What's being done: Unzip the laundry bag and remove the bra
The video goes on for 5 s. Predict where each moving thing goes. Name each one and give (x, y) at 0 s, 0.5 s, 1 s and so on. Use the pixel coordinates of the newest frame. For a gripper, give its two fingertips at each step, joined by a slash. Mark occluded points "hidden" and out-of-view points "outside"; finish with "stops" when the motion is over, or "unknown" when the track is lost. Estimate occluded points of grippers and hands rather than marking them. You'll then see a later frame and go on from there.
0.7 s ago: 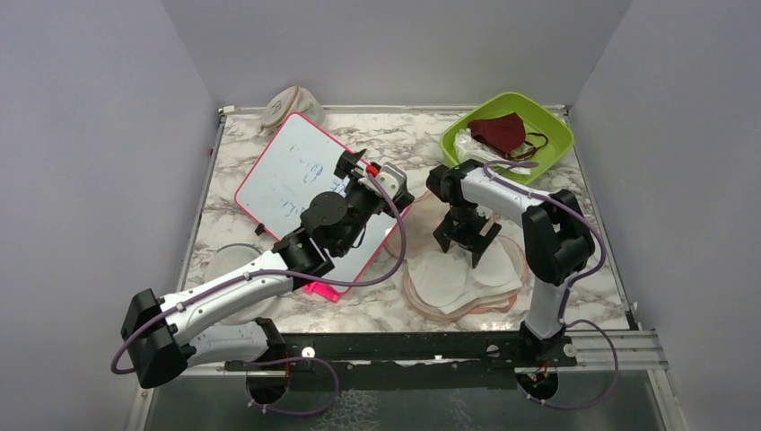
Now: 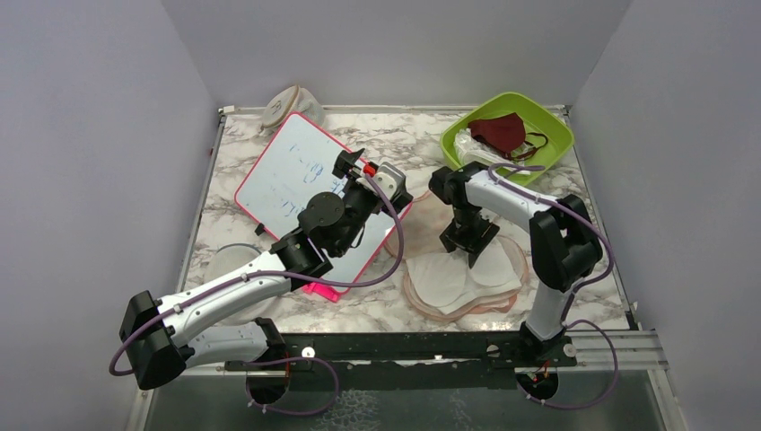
white bra: (464, 276) (464, 276) (463, 275) (474, 255) (487, 188) (498, 161) (505, 151) (505, 166) (504, 167) (507, 164) (509, 159)
robot's right gripper: (455, 256)/(472, 266) (462, 261)/(468, 265) (469, 263)/(470, 263) (488, 240)/(489, 241) (509, 164)/(510, 164) (517, 131)/(518, 132) (525, 128)/(526, 128) (527, 155)/(528, 155) (509, 153)/(515, 155) (488, 142)/(514, 148) (429, 179)/(451, 193)

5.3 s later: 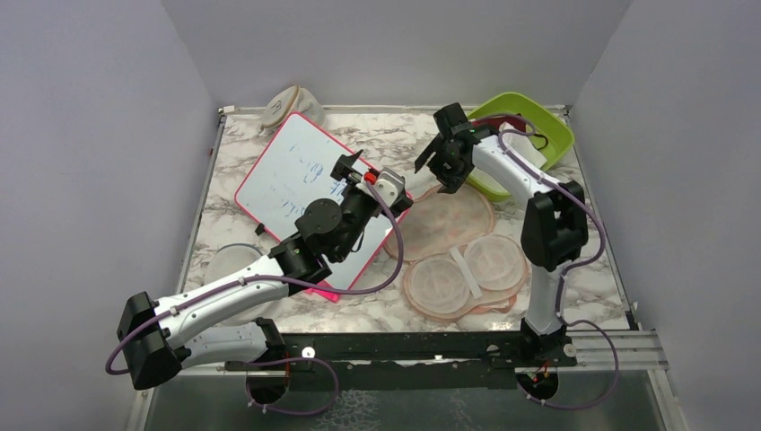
peach patterned mesh laundry bag: (455, 251) (455, 251) (455, 251) (455, 251) (455, 252) (456, 257) (458, 269) (464, 276) stops
robot's right gripper: (419, 174)/(439, 191) (424, 193)/(441, 208) (427, 191)/(440, 205) (429, 200)/(433, 204) (436, 192)/(436, 193) (451, 203)/(452, 204) (468, 231)/(469, 232) (491, 277)/(492, 278) (496, 302)/(497, 302) (493, 298)/(499, 302) (485, 275)/(511, 295)

